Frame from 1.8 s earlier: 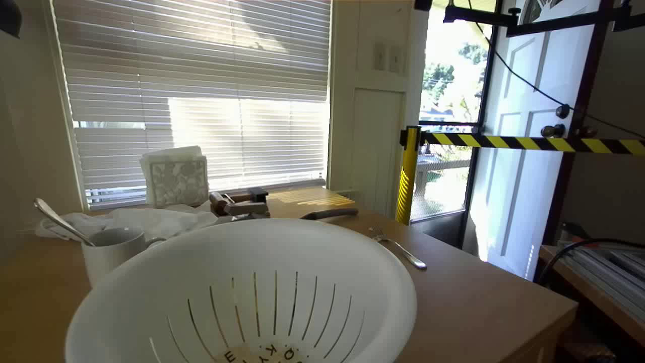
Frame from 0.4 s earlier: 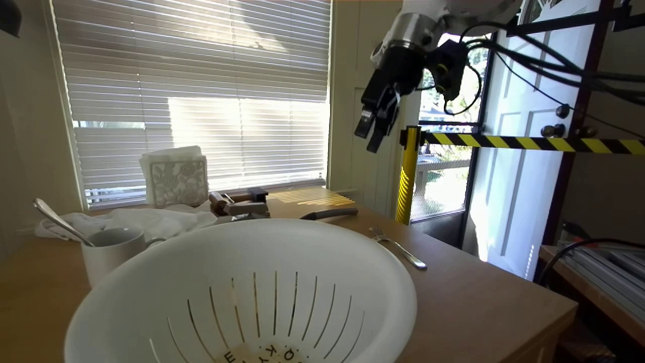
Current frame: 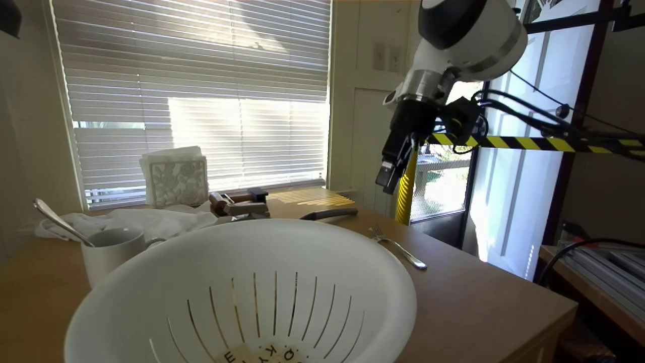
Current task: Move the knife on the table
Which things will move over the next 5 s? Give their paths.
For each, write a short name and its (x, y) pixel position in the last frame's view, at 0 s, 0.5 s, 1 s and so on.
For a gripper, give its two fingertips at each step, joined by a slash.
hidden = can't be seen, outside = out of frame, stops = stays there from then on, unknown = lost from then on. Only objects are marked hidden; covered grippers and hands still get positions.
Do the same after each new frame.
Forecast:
gripper: (388, 192)/(381, 185) (392, 208)/(385, 205) (383, 221)/(370, 223) (377, 240)/(357, 249) (363, 238)/(344, 242) (374, 244)/(359, 246) (375, 255)/(362, 259) (367, 260)/(360, 261) (364, 261)/(359, 262) stops

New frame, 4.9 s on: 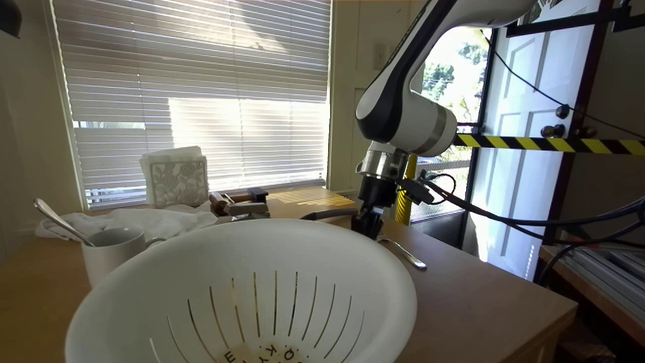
silver table knife: hidden hidden hidden hidden hidden hidden hidden (351, 221) (360, 213) (364, 205) (364, 204)
gripper: (360, 261)/(358, 261) (360, 262)/(357, 263) (362, 263)/(358, 267) (361, 263)/(358, 267) (362, 259)/(360, 262) (364, 258)/(363, 261) (365, 239)/(364, 242) (374, 221)/(373, 225) (382, 216)/(381, 220) (388, 202)/(388, 209) (385, 201)/(385, 207)

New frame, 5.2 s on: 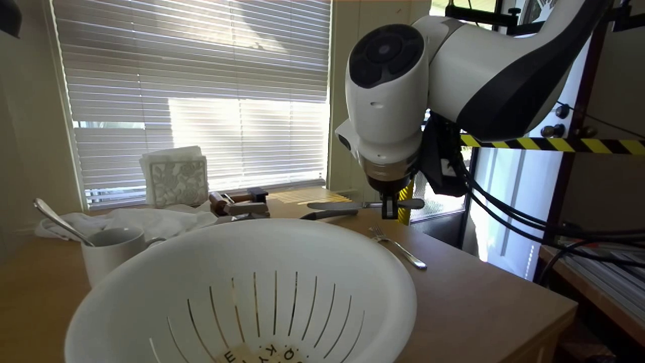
silver table knife: (365, 205) (355, 210) (346, 215) (346, 215) (333, 206) (325, 198) stops
gripper: (388, 201)/(388, 207) (383, 209)/(383, 216) (366, 209)/(366, 215) (366, 209)/(366, 215) (360, 205)/(360, 212) (342, 187)/(342, 193) (348, 189)/(349, 195) stops

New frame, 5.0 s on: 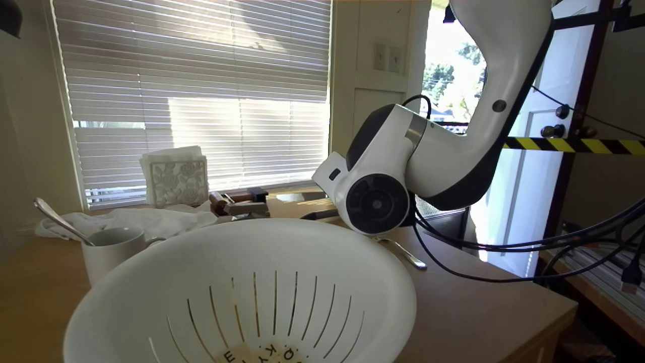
silver table knife: (324, 196) (324, 196) (324, 197) (322, 205) (326, 210) (330, 214) (334, 215) (339, 216) (341, 216) stops
white plastic colander: (241, 306) (239, 306) (229, 309) stops
gripper: (348, 190)/(348, 196) (348, 190)/(349, 196) (347, 187)/(348, 193) (345, 194)/(346, 200) (341, 198)/(343, 204) (337, 205)/(340, 210) (339, 207)/(342, 212) (344, 210)/(346, 216) (346, 214)/(348, 219) stops

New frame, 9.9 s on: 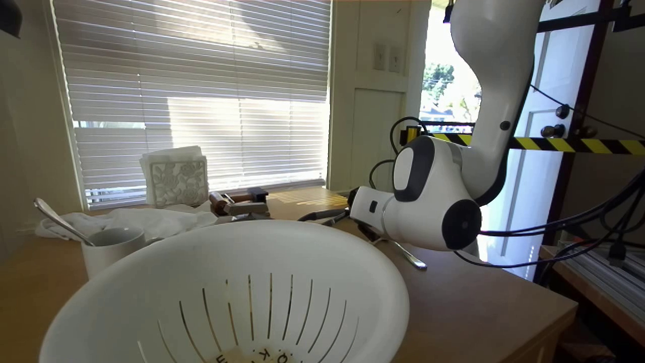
silver table knife: (341, 217) (338, 218) (334, 219) (335, 220) (339, 219) (345, 217) (345, 214) (333, 220) (344, 231) (360, 236) (372, 244)
gripper: (347, 211)/(349, 216) (341, 212)/(343, 218) (332, 216)/(334, 221) (334, 216)/(336, 221) (342, 213)/(344, 218) (354, 208)/(356, 214) (356, 207)/(358, 213) (360, 219)/(361, 225) (370, 232)/(370, 239) (382, 237)/(382, 243) (392, 245)/(391, 249)

